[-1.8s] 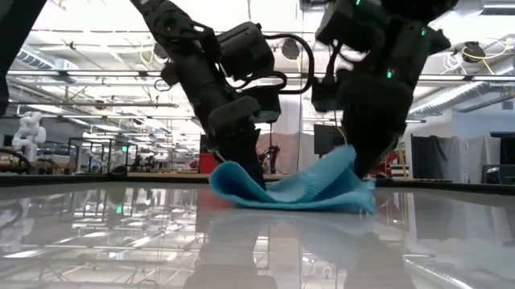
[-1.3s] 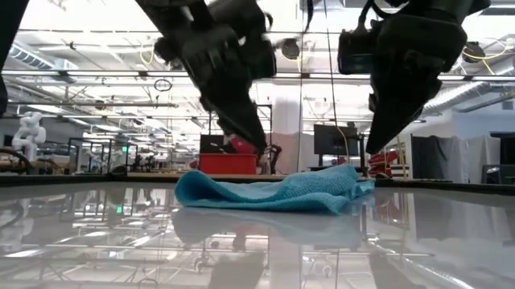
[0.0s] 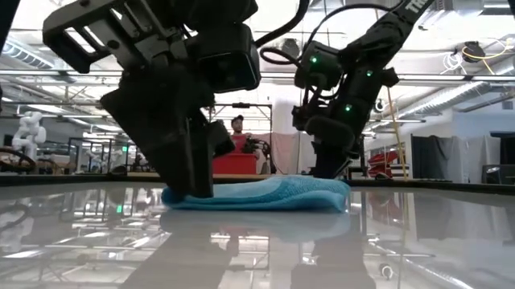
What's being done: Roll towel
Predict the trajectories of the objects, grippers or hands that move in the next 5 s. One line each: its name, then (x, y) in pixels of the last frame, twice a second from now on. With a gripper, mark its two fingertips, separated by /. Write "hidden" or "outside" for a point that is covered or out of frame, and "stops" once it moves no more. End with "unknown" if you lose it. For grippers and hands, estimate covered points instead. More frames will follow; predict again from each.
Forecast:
blue towel: (259, 195) (270, 194) (270, 194) (279, 195) (299, 196) (308, 196) (308, 196) (308, 196) (308, 197) (304, 197) (326, 198)
robot's left gripper: (200, 203)/(181, 192) (246, 172)/(240, 155) (267, 157)/(263, 149) (259, 185)/(251, 182) (272, 193)/(267, 190) (279, 190)/(275, 185) (284, 187)/(282, 182) (288, 184)/(291, 177) (283, 190)/(289, 184) (279, 195)/(285, 189) (279, 196)/(285, 190)
robot's right gripper: (315, 190)/(316, 190) (308, 153)/(309, 154) (316, 104)/(316, 114) (302, 160)/(304, 167) (304, 114)/(305, 120) (344, 93)/(347, 102) (337, 99)/(349, 107) (362, 55)/(359, 73) (335, 157)/(335, 162) (331, 192)/(331, 194) (436, 205)/(408, 208)

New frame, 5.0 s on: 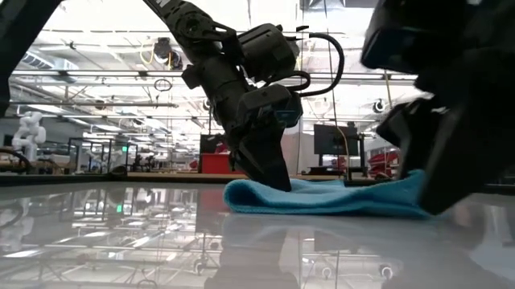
blue towel: (326, 198) (332, 194) (318, 195) (298, 197) (297, 197) (297, 198) (296, 198) (287, 199) (304, 200) (323, 198) (322, 199)
robot's left gripper: (279, 196)/(285, 190) (276, 197)/(282, 192) (276, 197)/(281, 191) (279, 179)/(283, 169) (280, 96)/(269, 77) (240, 124)/(210, 116) (222, 165)/(166, 162) (225, 214)/(191, 220) (212, 215)/(210, 215) (221, 143)/(205, 138) (221, 149)/(151, 135)
robot's right gripper: (436, 205)/(408, 208) (447, 168)/(417, 178) (421, 171)/(403, 172) (393, 151)/(371, 152) (412, 153)/(382, 154) (394, 193)/(367, 185) (381, 221)/(362, 211) (367, 218)/(365, 217) (387, 209)/(387, 209) (401, 187)/(401, 187) (398, 186)/(398, 186)

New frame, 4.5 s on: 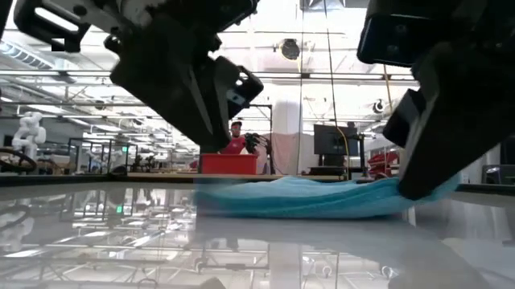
blue towel: (323, 198) (322, 199) (321, 199) (319, 199) (328, 195) (336, 191) (350, 189) (352, 187) (347, 187) (342, 187) (339, 191)
robot's left gripper: (221, 143)/(205, 138) (221, 149)/(151, 135) (214, 184)/(169, 192) (209, 205)/(199, 208) (227, 195)/(226, 195) (216, 191)/(216, 191) (243, 181)/(243, 181) (248, 177)/(248, 177) (247, 177)/(247, 177) (240, 192)/(240, 192) (259, 174)/(259, 174)
robot's right gripper: (401, 187)/(401, 187) (398, 186)/(398, 186) (388, 184)/(388, 184) (385, 182)/(385, 183) (406, 203)/(406, 203) (418, 182)/(418, 182) (433, 184)/(433, 184) (439, 190)/(439, 190) (402, 186)/(405, 191) (395, 132)/(395, 138) (415, 112)/(406, 115)

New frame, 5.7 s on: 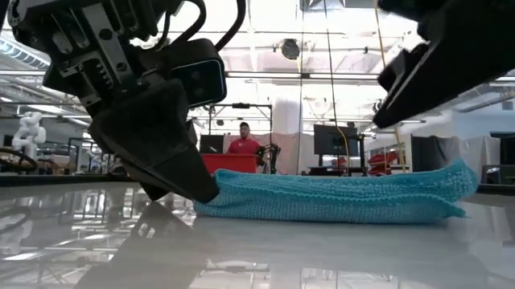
robot's left gripper: (210, 199)/(210, 199) (218, 200)/(218, 200) (216, 202)/(216, 202) (207, 195)/(207, 195) (197, 177)/(197, 177) (169, 194)/(169, 194) (151, 223)/(152, 221) (185, 179)/(181, 143) (181, 67)/(126, 13) (169, 86)/(73, 37) (251, 176)/(200, 170)
robot's right gripper: (393, 113)/(380, 121) (465, 107)/(417, 117) (465, 233)/(403, 208) (402, 234)/(401, 233) (472, 237)/(472, 237) (413, 165)/(413, 165) (427, 209)/(427, 209) (436, 213)/(436, 213) (437, 211)/(437, 211) (428, 209)/(428, 209) (424, 209)/(424, 209)

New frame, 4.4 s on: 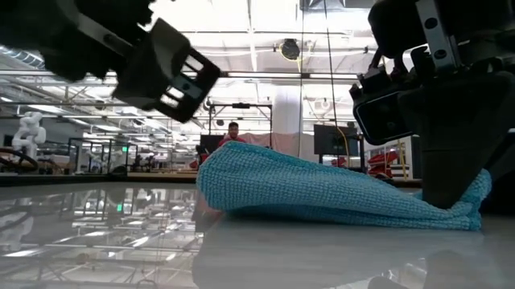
blue towel: (336, 191) (340, 195) (345, 198) (350, 201) (377, 172) (367, 173) (365, 174) (350, 176) (340, 184) (347, 195) (359, 196)
robot's left gripper: (160, 82)/(68, 31) (254, 161)/(202, 152) (243, 207)/(202, 216) (240, 204)/(238, 204) (299, 122)/(299, 121) (285, 121)/(285, 120) (285, 119)/(285, 118) (259, 103)/(259, 103) (211, 153)/(209, 149) (198, 163)/(195, 157) (204, 159)/(170, 103)
robot's right gripper: (430, 210)/(430, 210) (425, 209)/(425, 209) (421, 207)/(421, 207) (413, 192)/(414, 194) (467, 113)/(444, 146) outside/(460, 88) (510, 213)/(430, 186) (454, 226)/(423, 206) (459, 239)/(457, 238) (493, 243)/(493, 243) outside

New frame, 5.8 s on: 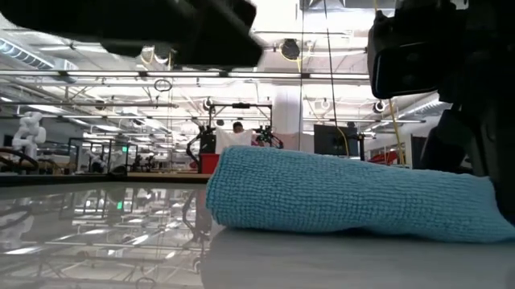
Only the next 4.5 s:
blue towel: (362, 195) (361, 195) (359, 194) (358, 193) (360, 194) (361, 194) (364, 200) (366, 204) (363, 197) (357, 186)
robot's left gripper: (252, 63)/(183, 42) (248, 170)/(160, 192) (257, 198)/(236, 204) (213, 198)/(210, 197) (246, 113)/(184, 67) (258, 73)/(179, 53) (248, 182)/(161, 198) (253, 216)/(226, 230) (249, 171)/(248, 171) (217, 194)/(217, 193)
robot's right gripper: (502, 229)/(502, 230) (498, 228)/(498, 228) (496, 224)/(495, 224) (513, 224)/(513, 224) outside outside outside outside outside (506, 161)/(505, 163)

